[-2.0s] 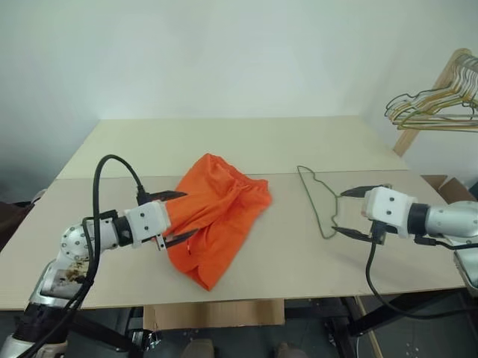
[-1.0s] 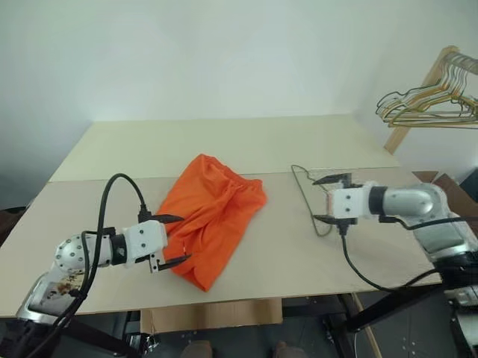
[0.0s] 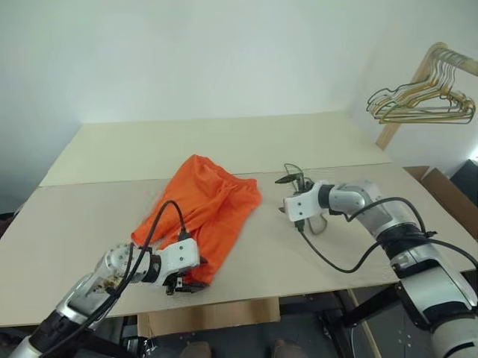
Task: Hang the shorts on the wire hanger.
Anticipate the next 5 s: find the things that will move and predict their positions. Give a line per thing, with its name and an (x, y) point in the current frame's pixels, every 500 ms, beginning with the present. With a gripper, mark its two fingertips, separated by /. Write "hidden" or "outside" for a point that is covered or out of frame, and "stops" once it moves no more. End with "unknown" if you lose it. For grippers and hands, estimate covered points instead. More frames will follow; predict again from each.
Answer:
orange shorts: (202, 217) (192, 218) (187, 220) (186, 222) (184, 223) (184, 223) (197, 234) stops
left gripper: (208, 262)/(208, 285) (188, 277)/(189, 284) (168, 281)/(169, 285) (158, 283)/(159, 287) (155, 283)/(156, 288) (151, 283)/(152, 288) (143, 280)/(144, 284) (142, 275)/(143, 280) stops
right gripper: (274, 182)/(279, 209) (280, 181)/(284, 208) (255, 192)/(264, 216) (237, 199)/(247, 220) (238, 220)/(243, 228) (247, 222)/(249, 225) (249, 252)/(250, 255) (264, 228)/(268, 241) (258, 227)/(264, 239) (258, 225)/(270, 245) (254, 229)/(265, 243)

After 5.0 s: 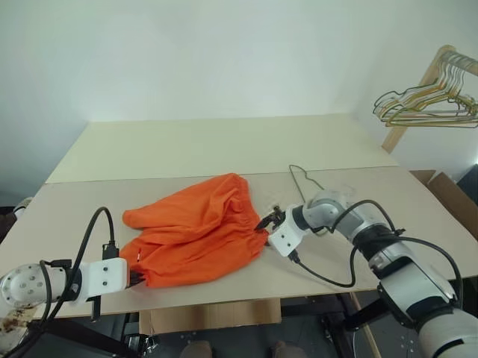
orange shorts: (198, 234) (201, 225) (200, 176) (193, 137) (206, 231) (210, 239) (209, 242) stops
green wire hanger: (314, 197) (318, 197) (319, 198) (302, 193) (304, 196) (302, 195) (303, 193) (303, 192) (303, 191) (300, 192) (292, 137)
left gripper: (143, 275)/(145, 280) (149, 248)/(150, 252) (158, 137)/(159, 141) (117, 106)/(119, 110) (140, 289)/(142, 294) (147, 313)/(149, 320) (160, 288)/(160, 312) (175, 256)/(176, 292) (188, 230)/(190, 275) (187, 197)/(199, 235) (213, 166)/(215, 169)
right gripper: (254, 229)/(265, 243) (264, 226)/(266, 230) (269, 158)/(269, 161) (282, 133)/(282, 137) (266, 242)/(270, 247) (282, 251)/(286, 257) (283, 239)/(288, 247) (288, 224)/(291, 230) (292, 210)/(294, 214) (295, 211)/(297, 214) (294, 181)/(295, 186)

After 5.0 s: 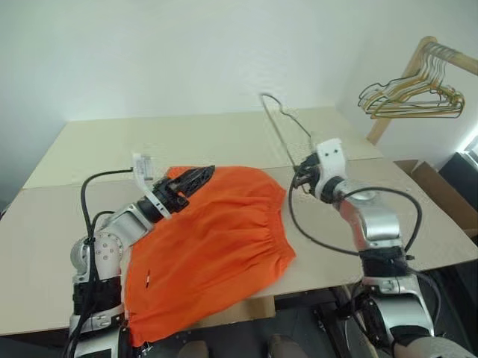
green wire hanger: (292, 137) (229, 128) (225, 133) (221, 134) (222, 130) (222, 126) (224, 124) (226, 131) (261, 145) (310, 193) (333, 229)
left gripper: (213, 166)/(215, 169) (214, 129)/(216, 132) (209, 128)/(210, 131) (203, 126)/(205, 129) (197, 123)/(198, 126) (191, 120)/(192, 124) (189, 119)/(190, 123) (192, 126)/(193, 130) (212, 185)/(216, 203) (207, 221)/(212, 244) (205, 230)/(209, 254)
right gripper: (294, 181)/(295, 186) (247, 175)/(249, 177) (248, 176)/(246, 182) (252, 172)/(241, 188) (251, 187)/(244, 202) (249, 202)/(246, 216) (246, 215)/(245, 227) (244, 222)/(243, 225) (267, 224)/(266, 227) (312, 245)/(312, 247) (338, 274)/(338, 276)

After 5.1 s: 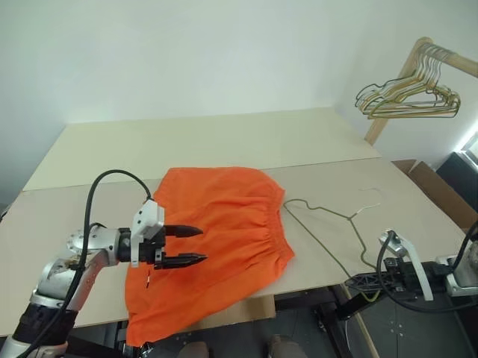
orange shorts: (206, 245) (206, 245) (207, 245) (212, 240) (216, 234) (210, 232) (201, 241) (199, 245) (197, 245) (194, 245) (190, 245)
green wire hanger: (339, 238) (321, 231) (310, 224) (304, 205) (294, 187) (272, 178) (247, 189) (241, 193) (237, 189) (232, 185) (229, 179)
left gripper: (204, 232)/(208, 257) (209, 233)/(212, 259) (211, 237)/(215, 262) (215, 230)/(219, 255) (218, 204)/(224, 231) (220, 148)/(224, 177) (216, 152)/(209, 178) (210, 166)/(202, 188) (202, 164)/(197, 181) (193, 161)/(193, 175) (189, 158)/(190, 169)
right gripper: (345, 281)/(345, 284) (327, 272)/(327, 275) (315, 262)/(315, 265) (305, 243)/(306, 246) (297, 227)/(298, 230) (287, 221)/(288, 224) (276, 223)/(277, 226) (280, 221)/(280, 226) (298, 212)/(293, 222) (315, 204)/(306, 217) (307, 214)/(298, 228)

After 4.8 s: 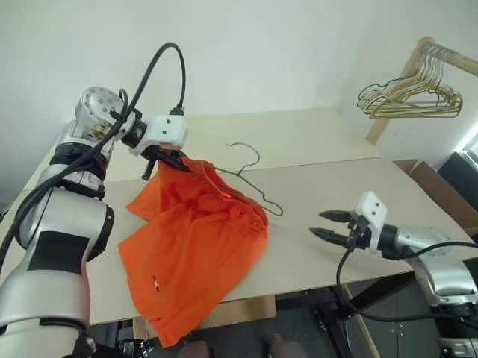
orange shorts: (191, 245) (190, 244) (188, 244) (187, 243) (199, 242) (208, 241) (210, 242) (225, 235) (240, 227) (245, 223) (256, 219)
green wire hanger: (229, 181) (229, 177) (229, 173) (229, 170) (224, 170) (220, 172) (219, 180) (226, 185) (233, 184) (237, 176) (241, 165)
left gripper: (189, 160)/(190, 171) (189, 156)/(190, 168) (188, 153)/(190, 165) (188, 152)/(190, 163) (182, 154)/(186, 164) (178, 157)/(184, 168) (174, 161)/(178, 170) (180, 168)/(183, 174) (189, 172)/(191, 177) (194, 172)/(196, 176) (197, 168)/(202, 174)
right gripper: (318, 214)/(309, 229) (295, 215)/(284, 227) (272, 216)/(259, 225) (258, 219)/(252, 224) (268, 216)/(268, 219) (279, 214)/(280, 217) (280, 213)/(281, 216) (278, 199)/(278, 202) (275, 184)/(274, 188) (277, 181)/(276, 185) (297, 167)/(292, 179)

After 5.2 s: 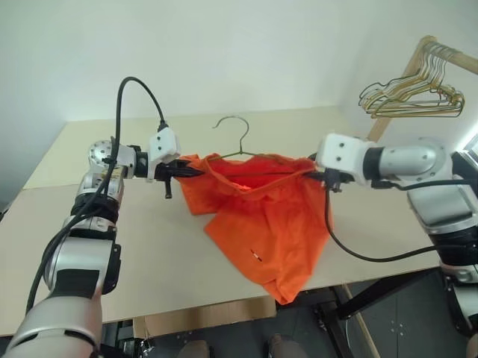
orange shorts: (264, 219) (268, 223) (271, 228) (275, 230) (275, 232) (290, 217) (314, 200) (357, 190) (388, 190) (396, 187) (396, 187)
green wire hanger: (243, 160) (251, 163) (255, 172) (257, 176) (256, 173) (293, 146) (346, 122) (432, 131) (467, 128) hidden hidden
left gripper: (199, 166)/(205, 173) (206, 167)/(214, 175) (210, 172)/(217, 182) (209, 174)/(216, 184) (205, 171)/(218, 189) (201, 142)/(212, 170) (201, 113)/(211, 147) (215, 106)/(226, 142) (212, 112)/(226, 143) (211, 114)/(226, 145) (213, 117)/(228, 148)
right gripper: (308, 157)/(302, 175) (304, 157)/(299, 176) (300, 162)/(296, 191) (305, 175)/(296, 195) (308, 184)/(296, 193) (330, 175)/(323, 182) (362, 161)/(359, 167) (409, 152)/(409, 160) (448, 142)/(448, 148) outside outside

